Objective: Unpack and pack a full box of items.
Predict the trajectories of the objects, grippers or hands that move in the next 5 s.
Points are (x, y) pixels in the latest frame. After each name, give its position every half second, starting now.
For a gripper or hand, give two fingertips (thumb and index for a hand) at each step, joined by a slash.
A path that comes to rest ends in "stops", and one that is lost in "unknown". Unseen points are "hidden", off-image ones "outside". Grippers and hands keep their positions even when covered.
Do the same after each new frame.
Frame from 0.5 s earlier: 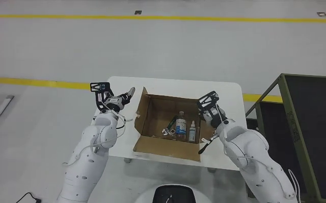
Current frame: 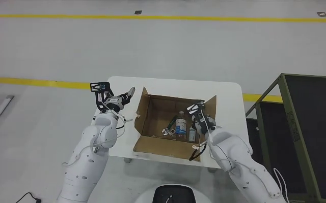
clear bottle with blue label: (181, 126) (182, 125) (183, 125) (184, 124) (185, 124) (185, 123) (186, 123) (187, 122) stops
open cardboard box: (173, 124) (174, 124) (175, 123) (176, 123) (177, 122) (178, 122) (179, 122) (180, 121) stops
small white spray bottle: (193, 132) (194, 131) (195, 131) (196, 130) (197, 130) (198, 129) (199, 129) (200, 128) stops
green-handled adjustable wrench: (169, 125) (170, 125) (171, 124) (172, 123) (173, 122) (173, 121) (174, 121) (175, 120) stops
right robot hand: (193, 123)/(197, 116) (193, 123)/(197, 116) (193, 124)/(197, 116) (193, 124)/(197, 116) (193, 124)/(198, 116) (193, 124)/(198, 116) (193, 124)/(198, 116) (193, 124)/(198, 115) (193, 124)/(198, 115) (191, 124)/(198, 115) (184, 124)/(196, 116)

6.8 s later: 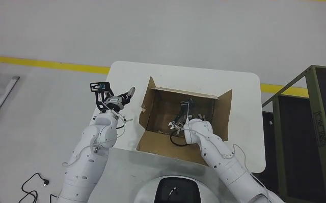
clear bottle with blue label: (189, 121) (189, 121) (186, 117) (186, 108) (194, 105) (201, 104) (209, 101) (219, 102) (228, 104) (246, 116) (254, 139)
robot's right gripper: (183, 121)/(201, 118) (185, 122)/(197, 120) (183, 117)/(193, 115) (180, 108)/(191, 106) (193, 107)/(205, 106) (193, 107)/(205, 106) (204, 103)/(217, 102) (214, 101)/(226, 100) (223, 103)/(234, 103) (248, 111)/(260, 113) (252, 136)/(264, 138)

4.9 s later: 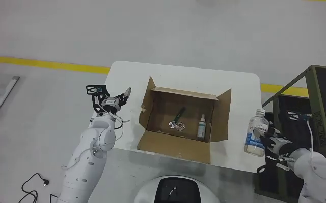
clear bottle with blue label: (257, 133) (248, 154) (246, 162) (243, 160) (236, 154) (234, 151) (232, 150) (234, 148) (229, 148) stops
robot's right gripper: (254, 131)/(265, 133) (243, 158)/(255, 159) (242, 160)/(254, 161) (239, 159)/(250, 160) (233, 154)/(243, 154) (229, 149)/(239, 149) (229, 150)/(238, 151) (226, 146)/(246, 147) (230, 138)/(254, 141) (257, 117)/(257, 117) (243, 109)/(243, 109)

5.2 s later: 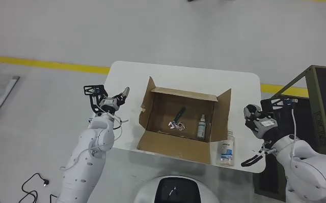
clear bottle with blue label: (228, 148) (224, 147) (221, 147) (224, 147) (227, 148) stops
robot's right gripper: (243, 109)/(243, 109) (214, 110)/(214, 110) (203, 114)/(203, 114) (191, 116)/(191, 116) (182, 117)/(182, 117) (185, 116)/(185, 116) (185, 116)/(185, 116) (185, 116)/(185, 116) (176, 116)/(177, 116) (174, 117)/(174, 117) (174, 117)/(174, 117)

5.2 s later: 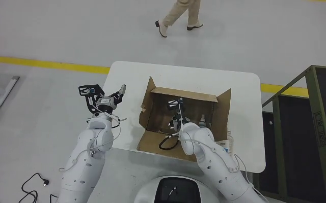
open cardboard box: (182, 120) (182, 120) (182, 120) (182, 120) (182, 120) (186, 122) (189, 124) stops
robot's right gripper: (174, 117)/(174, 117) (174, 117)/(174, 117) (176, 117)/(176, 117) (193, 119)/(194, 119) (200, 123)/(200, 123) (200, 124)/(210, 124) (195, 126)/(213, 125) (192, 128)/(211, 127) (181, 123)/(201, 121) (192, 125)/(203, 124) (191, 126)/(201, 126)

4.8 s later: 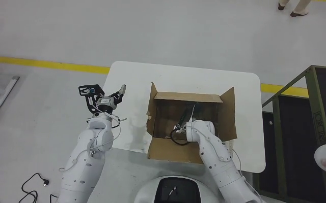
robot's right gripper: (191, 126)/(202, 126) (191, 128)/(201, 127) (193, 126)/(194, 126) (190, 123)/(190, 123) (190, 123)/(190, 123) (189, 124)/(189, 124) (191, 125)/(197, 125) (186, 123)/(202, 124) (187, 125)/(203, 126) (185, 126)/(201, 127) (186, 126)/(200, 127)

